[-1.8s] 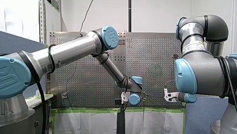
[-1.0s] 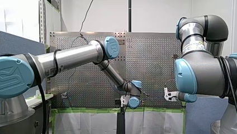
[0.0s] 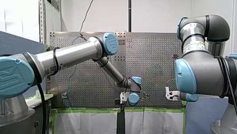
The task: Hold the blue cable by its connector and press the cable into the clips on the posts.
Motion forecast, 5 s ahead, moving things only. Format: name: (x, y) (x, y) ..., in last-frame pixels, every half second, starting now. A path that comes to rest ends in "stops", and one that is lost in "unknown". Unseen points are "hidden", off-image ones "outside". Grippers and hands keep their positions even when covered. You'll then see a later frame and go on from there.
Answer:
robot's left gripper: (137, 96) (135, 96) (136, 96) (134, 96) (132, 95) (131, 93) (130, 93) (130, 93) (132, 96) (137, 96) (141, 97)
robot's right gripper: (169, 95) (169, 94) (169, 93) (170, 91) (172, 89) (172, 88) (172, 93) stops

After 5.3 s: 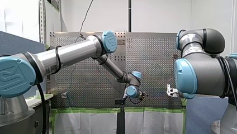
robot's left gripper: (143, 97) (148, 97) (149, 96) (148, 97) (147, 97) (147, 97) (147, 97) (146, 97) (146, 97) (147, 96) (145, 85)

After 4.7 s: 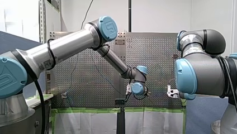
robot's left gripper: (146, 91) (143, 81) (140, 75) (136, 70) (131, 65) (126, 61) (120, 58) (118, 65) (113, 70) stops
robot's right gripper: (172, 93) (172, 93) (171, 93) (171, 93) (171, 93) (170, 93) (169, 94) (166, 89) (166, 88) (167, 83) (165, 79)

